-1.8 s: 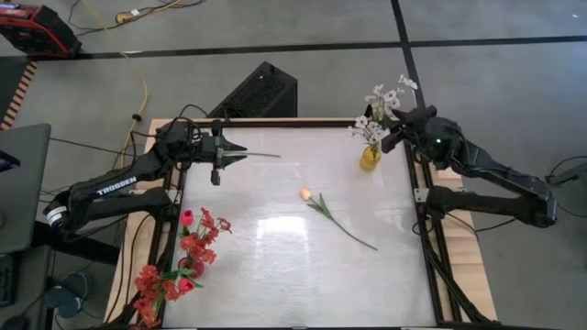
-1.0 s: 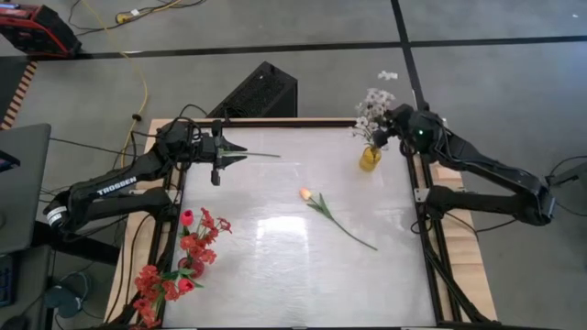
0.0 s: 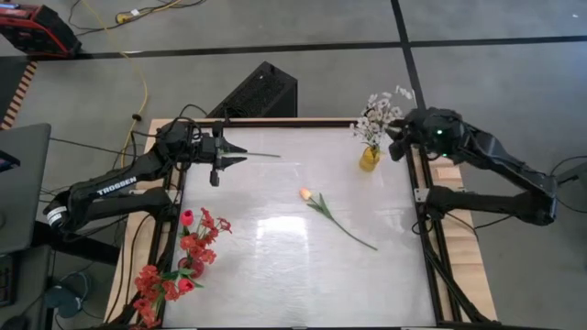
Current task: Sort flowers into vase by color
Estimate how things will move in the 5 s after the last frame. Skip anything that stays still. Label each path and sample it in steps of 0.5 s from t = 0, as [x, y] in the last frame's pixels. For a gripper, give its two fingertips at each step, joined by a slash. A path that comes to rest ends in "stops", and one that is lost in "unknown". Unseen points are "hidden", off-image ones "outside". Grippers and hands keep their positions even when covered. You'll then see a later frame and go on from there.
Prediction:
peach tulip: [333, 217] [333, 217] [333, 217] [333, 217] [333, 217] [332, 219] [342, 201] [376, 164] [408, 135] [420, 130] [419, 134]
robot's left gripper: [247, 151]/[247, 157] [248, 166]/[247, 172] [251, 189]/[249, 194] [257, 191]/[256, 196] [257, 185]/[256, 190] [257, 186]/[256, 191] [256, 187]/[256, 192] [256, 186]/[256, 192] [258, 183]/[257, 189] stops
robot's right gripper: [384, 130]/[394, 121] [363, 175]/[367, 164] [347, 237]/[351, 225] [339, 228]/[345, 218] [333, 226]/[339, 216] [336, 224]/[337, 224] [338, 207]/[338, 207] [380, 171]/[381, 171] [406, 140]/[406, 140] [414, 139]/[414, 139] [408, 143]/[408, 143]

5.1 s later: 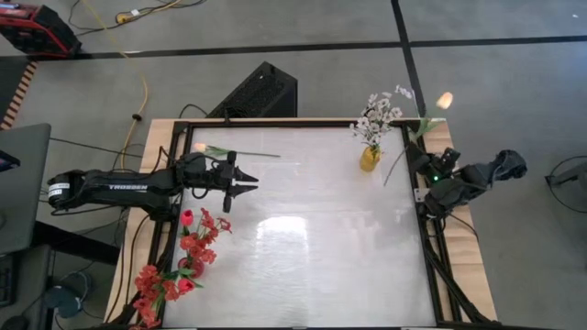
short white blossom sprig: [368, 133] [368, 133] [368, 133] [368, 133] [368, 133] [368, 133] [369, 134] [369, 138] [369, 142] stops
peach tulip: [419, 135] [430, 127] [426, 106] [420, 107] [415, 107] [405, 110] [393, 117] [388, 123] [383, 128] stops
robot's right gripper: [411, 141]/[411, 141] [422, 132]/[422, 132] [414, 114]/[414, 114] [406, 114]/[406, 114] [405, 113]/[405, 114] [395, 119]/[395, 119] [390, 126]/[390, 126] [384, 134]/[384, 134] [381, 140]/[381, 140] [379, 141]/[382, 141] [380, 146]/[387, 141]

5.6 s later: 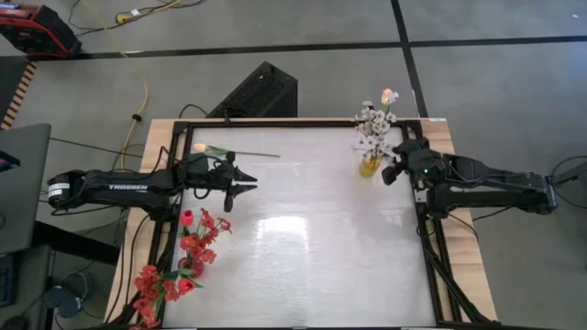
pale yellow-peach tulip: [233, 152] [233, 152] [233, 152] [233, 152] [233, 152] [233, 155] [231, 162] [249, 167] [261, 181] [267, 191] [266, 193]
robot's left gripper: [257, 181]/[257, 186] [257, 180]/[258, 185] [258, 177]/[259, 182] [262, 155]/[263, 160] [250, 146]/[252, 155] [240, 152]/[240, 160] [239, 161]/[239, 162] [257, 164]/[257, 164] [265, 179]/[265, 179] [274, 187]/[274, 187] [272, 189]/[272, 189]
robot's right gripper: [381, 153]/[388, 147] [374, 161]/[380, 154] [378, 181]/[381, 173] [377, 218]/[380, 209] [380, 239]/[382, 229] [379, 242]/[381, 232] [373, 246]/[375, 236] [351, 255]/[351, 245] [302, 228]/[300, 221] [283, 190]/[278, 187] [282, 181]/[277, 178]

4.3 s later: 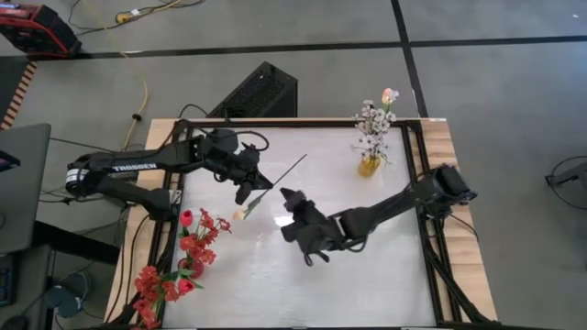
pale yellow-peach tulip: [267, 190] [266, 192] [265, 193] [264, 204] [300, 209] [336, 199] [368, 176] [378, 179] [351, 194] [314, 193] [301, 175]
robot's left gripper: [272, 186]/[272, 186] [272, 189]/[272, 189] [272, 189]/[272, 189] [274, 180]/[274, 185] [268, 163]/[268, 172] [271, 163]/[270, 173] [272, 167]/[270, 177] [272, 169]/[270, 178] [291, 192]/[287, 203] [297, 190]/[293, 201] [297, 186]/[294, 197]
robot's right gripper: [286, 193]/[283, 189] [283, 184]/[277, 181] [281, 179]/[277, 177] [276, 192]/[275, 191] [323, 210]/[323, 210] [342, 215]/[342, 215] [371, 186]/[372, 185] [375, 193]/[376, 192] [341, 207]/[341, 207] [296, 199]/[296, 198] [288, 181]/[288, 181]

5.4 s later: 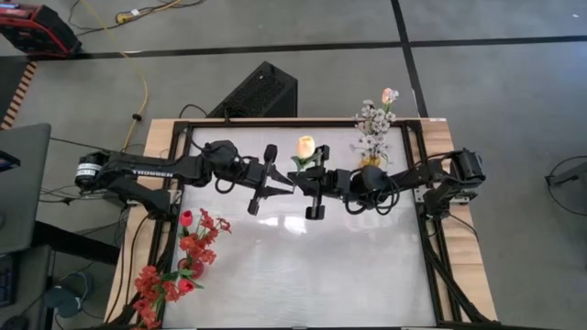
pale yellow-peach tulip: [301, 164] [305, 165] [292, 155] [301, 158] [314, 162] [345, 166] [373, 165] [390, 160] [402, 153] [394, 157] [390, 151]
robot's left gripper: [295, 187]/[294, 192] [295, 183]/[295, 183] [280, 178]/[280, 178] [281, 179]/[281, 179] [280, 178]/[280, 180] [261, 168]/[261, 176] [256, 165]/[256, 172] stops
robot's right gripper: [288, 173]/[288, 172] [287, 175]/[288, 171] [285, 179]/[288, 165] [280, 179]/[282, 166] [282, 172]/[282, 171] [333, 187]/[334, 186] [374, 190]/[374, 190] [383, 181]/[383, 180] [388, 174]/[388, 174] [387, 179]/[387, 179] [367, 193]/[367, 193]

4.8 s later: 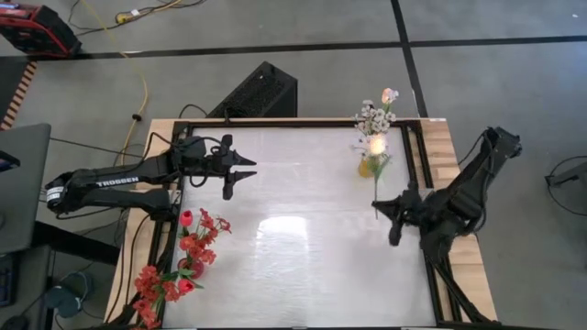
peach tulip: [380, 128] [380, 128] [380, 128] [380, 128] [380, 128] [380, 128] [380, 128] [379, 128] [378, 128] [374, 128] [368, 130]
pale yellow-peach tulip: [376, 172] [410, 120] [441, 96] [438, 113] [437, 118] [427, 120] [412, 118] [398, 114] [394, 118] [392, 122] [383, 126]
robot's right gripper: [373, 202]/[373, 201] [380, 151]/[381, 150] [421, 120]/[422, 120] [414, 137]/[415, 137] [409, 144]/[410, 144] [389, 152]/[390, 152] [387, 142]/[387, 141] [377, 137]/[378, 136] [376, 136]/[376, 136] [375, 142]/[375, 142] [371, 149]/[372, 148]

